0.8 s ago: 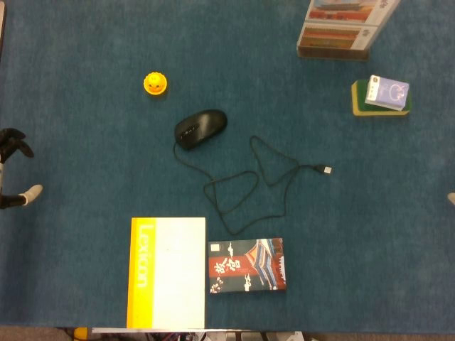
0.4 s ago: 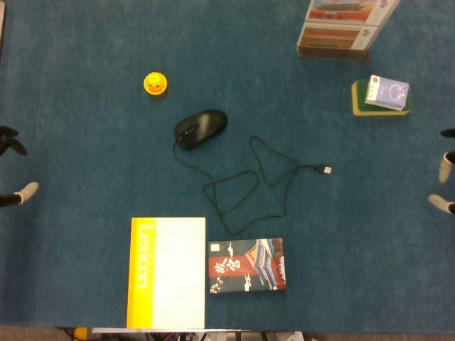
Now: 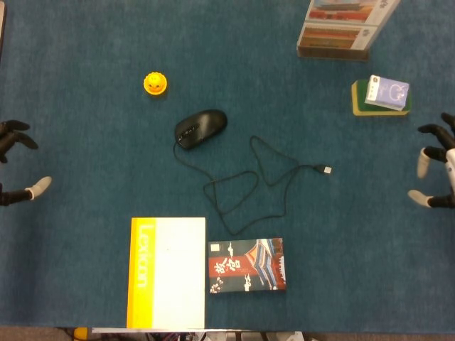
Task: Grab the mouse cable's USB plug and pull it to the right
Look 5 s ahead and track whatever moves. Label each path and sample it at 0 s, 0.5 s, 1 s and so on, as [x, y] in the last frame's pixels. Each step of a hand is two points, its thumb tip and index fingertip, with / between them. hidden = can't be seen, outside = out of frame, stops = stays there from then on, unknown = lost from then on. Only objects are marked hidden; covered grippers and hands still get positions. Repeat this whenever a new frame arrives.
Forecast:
mouse cable's USB plug: [323, 169] [323, 169] [323, 169] [323, 169] [323, 169] [323, 169] [323, 169] [323, 170] [325, 173] [334, 161] [349, 144]
black mouse cable: [249, 183] [249, 183] [249, 183] [249, 183] [249, 183] [249, 183] [249, 183] [249, 183] [252, 187] [255, 184] [259, 179]
left robot hand: [50, 178]/[37, 148] [47, 177]/[31, 147] [46, 177]/[30, 147] [48, 178]/[32, 149] [52, 181]/[37, 151] [57, 184]/[43, 154] [59, 186]/[46, 156] [58, 186]/[45, 156] [55, 185]/[41, 155] [47, 180]/[31, 150] [39, 175]/[22, 145]
right robot hand: [409, 192]/[421, 177] [387, 175]/[388, 169] [368, 173]/[363, 163] [344, 179]/[337, 164] [333, 179]/[325, 164] [326, 177]/[320, 162] [320, 176]/[314, 161] [321, 177]/[317, 164] [321, 178]/[320, 171] [330, 164]/[331, 159] [343, 147]/[345, 142]

